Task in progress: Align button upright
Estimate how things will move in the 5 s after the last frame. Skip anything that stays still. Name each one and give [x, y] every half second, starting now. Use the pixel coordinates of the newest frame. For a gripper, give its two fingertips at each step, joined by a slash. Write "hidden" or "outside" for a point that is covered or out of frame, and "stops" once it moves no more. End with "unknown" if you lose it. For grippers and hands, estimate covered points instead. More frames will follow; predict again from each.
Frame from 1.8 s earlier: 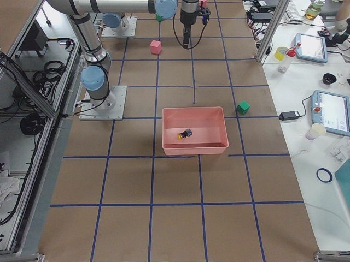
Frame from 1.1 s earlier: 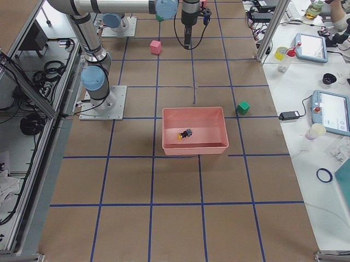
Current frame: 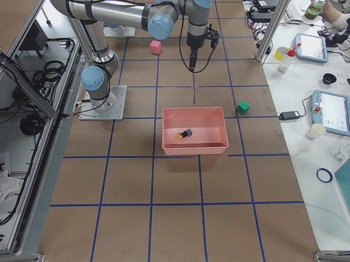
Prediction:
robot's right gripper: [193, 61]/[192, 73] [194, 86]/[197, 100] [194, 96]/[201, 110] [192, 104]/[203, 115] [188, 110]/[201, 120] [189, 124]/[204, 132] [188, 130]/[202, 137] [186, 133]/[201, 140] [185, 134]/[199, 142] [184, 135]/[198, 143] [182, 136]/[196, 145]

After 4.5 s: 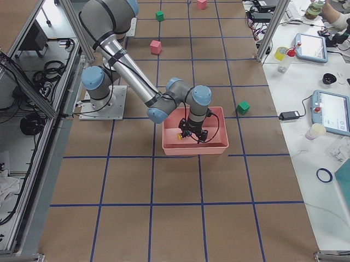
robot's right gripper: [184, 135]/[198, 143] [182, 136]/[196, 145] [182, 136]/[196, 145] [186, 131]/[198, 141] [188, 128]/[200, 138] [189, 128]/[201, 137] [189, 128]/[200, 137] [193, 134]/[194, 135] [195, 130]/[195, 130] [201, 122]/[201, 122] [198, 120]/[199, 121]

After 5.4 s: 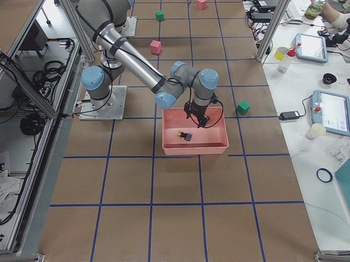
robot's right gripper: [189, 119]/[198, 127] [184, 119]/[196, 129] [182, 119]/[192, 130] [181, 120]/[189, 132] [184, 121]/[188, 134] [186, 121]/[189, 134] [188, 122]/[189, 135] [189, 123]/[189, 136] [192, 122]/[191, 134] stops

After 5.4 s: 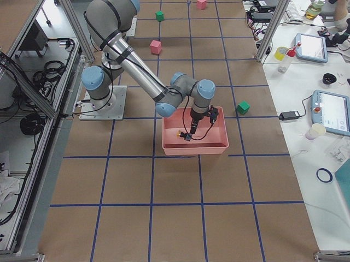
robot's right gripper: [194, 121]/[191, 134] [194, 122]/[192, 134] [192, 125]/[192, 137] [192, 126]/[191, 138] [193, 128]/[192, 140] [194, 129]/[193, 141] [194, 129]/[193, 141] [195, 130]/[194, 142] [198, 130]/[197, 142] [196, 130]/[196, 142] [193, 128]/[192, 140]

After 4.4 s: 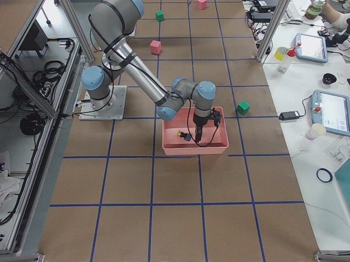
robot's right gripper: [197, 130]/[196, 142] [193, 128]/[193, 140] [190, 129]/[190, 141] [187, 128]/[187, 140] [184, 128]/[184, 140] [182, 127]/[182, 139] [181, 128]/[181, 140] stops

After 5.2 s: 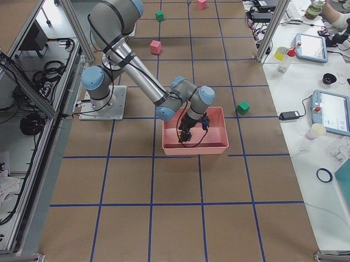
black push button with yellow cap: [185, 135] [185, 135] [186, 136] [191, 130] [198, 122] [205, 113] [207, 86] [207, 73] [207, 62] [206, 58] [205, 54]
robot's right gripper: [179, 130]/[179, 142] [179, 131]/[179, 142] [179, 134]/[179, 140] [184, 134]/[184, 139] [192, 124]/[191, 129] [199, 107]/[199, 112] [201, 87]/[202, 91] [201, 69]/[203, 74] [200, 59]/[202, 63] [200, 55]/[201, 59] [199, 54]/[201, 57]

